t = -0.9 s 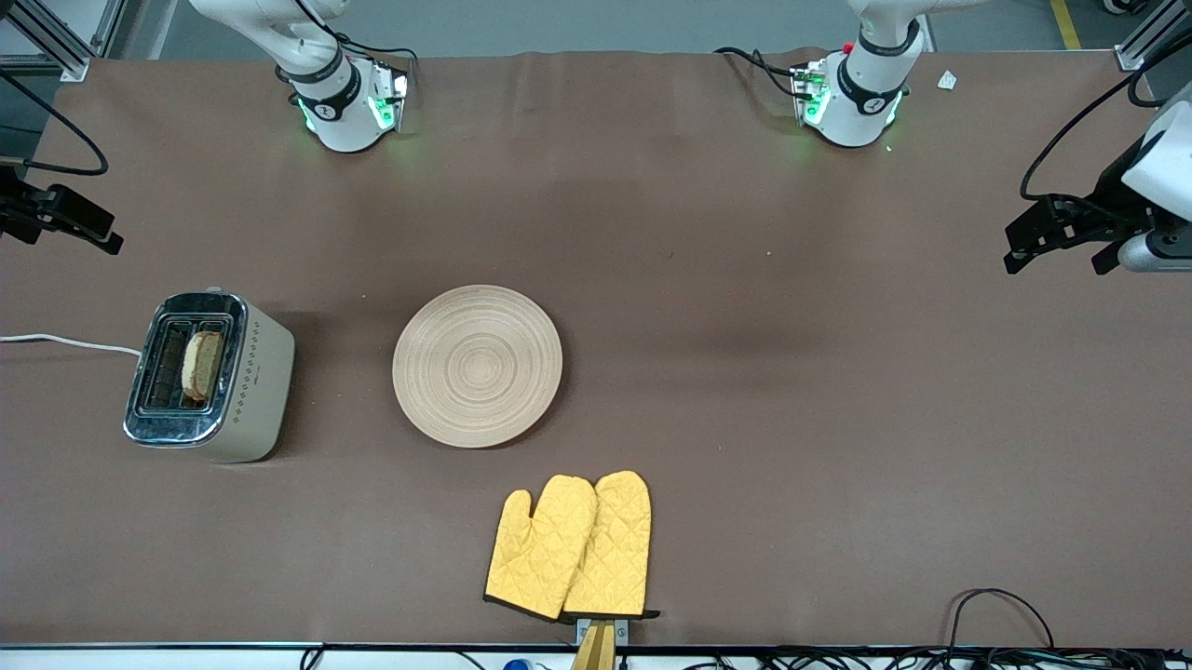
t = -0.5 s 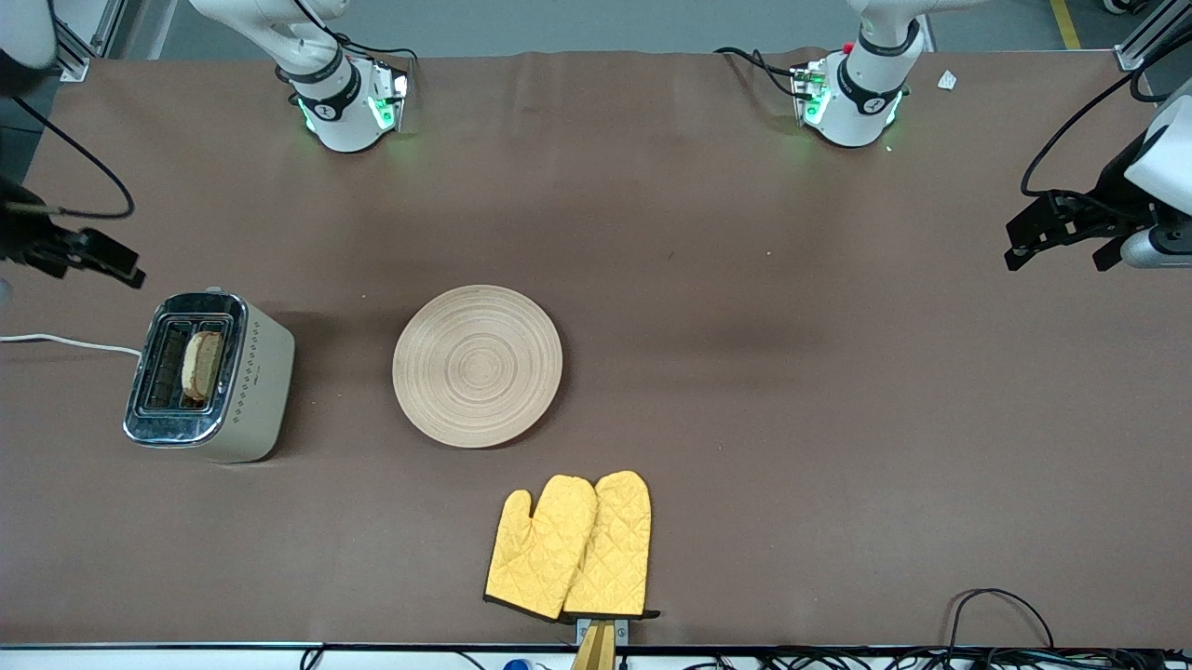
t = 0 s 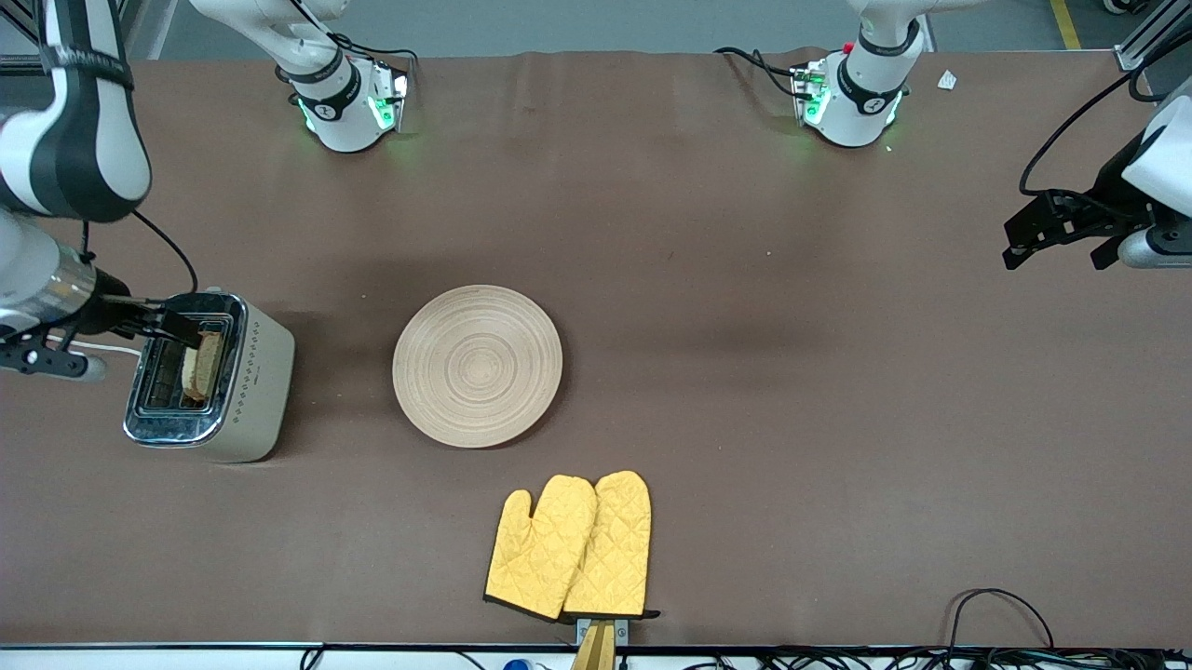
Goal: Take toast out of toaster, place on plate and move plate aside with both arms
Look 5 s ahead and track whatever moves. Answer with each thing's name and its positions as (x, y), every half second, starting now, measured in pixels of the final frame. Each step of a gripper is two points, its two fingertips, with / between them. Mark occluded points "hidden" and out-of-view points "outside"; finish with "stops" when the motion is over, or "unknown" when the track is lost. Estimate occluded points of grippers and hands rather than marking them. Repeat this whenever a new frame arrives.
slice of toast: (201, 365) (201, 365) (197, 367) (175, 335) (292, 337) (423, 351) (486, 350) (476, 356) (443, 359) stops
robot's left gripper: (1010, 263)/(1091, 262) (1009, 262)/(1089, 261) (1008, 260)/(1089, 260) (1008, 260)/(1088, 259) (1008, 260)/(1088, 260) (1003, 263)/(1081, 262) (1003, 264)/(1081, 263) (1002, 264)/(1081, 263) (969, 259)/(1040, 261) (793, 317)/(836, 321) (618, 360)/(653, 362)
robot's right gripper: (134, 333)/(194, 342) (167, 351)/(218, 360) (191, 360)/(199, 362) (133, 321)/(139, 322) (256, 323)/(262, 323) (399, 339)/(403, 340) (466, 338)/(469, 338) (447, 347)/(450, 347) (398, 349)/(411, 345) (336, 344)/(372, 334) (210, 334)/(270, 324)

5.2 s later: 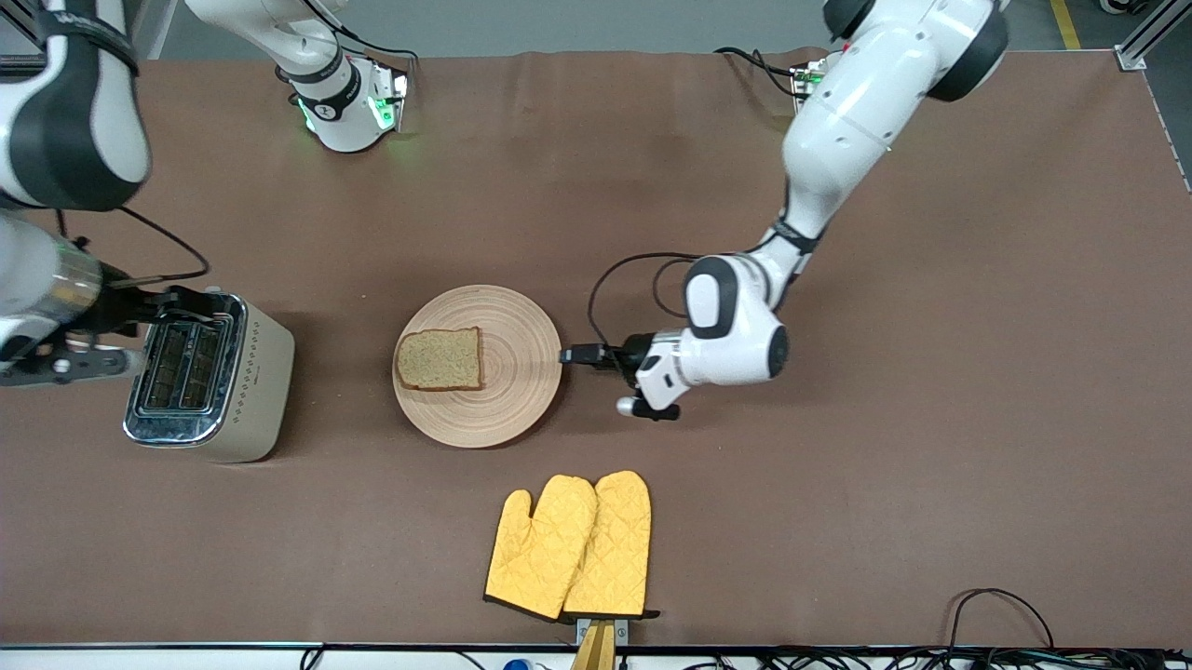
slice of toast: (440, 359) (440, 359) (459, 383) (486, 416) (650, 405) (757, 394) (822, 389) stops
round wooden plate: (477, 365) (477, 365) (499, 388) (529, 420) (696, 412) (799, 401) (861, 395) stops
robot's left gripper: (559, 358)/(593, 363) (527, 357)/(551, 363) (531, 361)/(534, 362) (583, 410)/(586, 411) (767, 416)/(768, 417) (912, 399)/(912, 400) (920, 393)/(920, 395) (958, 398)/(964, 409) (995, 408)/(1041, 429) (970, 315)/(1049, 324) (960, 241)/(1042, 245)
robot's right gripper: (138, 329)/(209, 321) outside/(63, 257) (37, 242)/(116, 246) (42, 258)/(119, 263) (43, 255)/(120, 259) (41, 255)/(117, 260) (41, 255)/(117, 260) (43, 255)/(119, 260) (38, 254)/(114, 260) (47, 255)/(123, 259) (52, 255)/(128, 259)

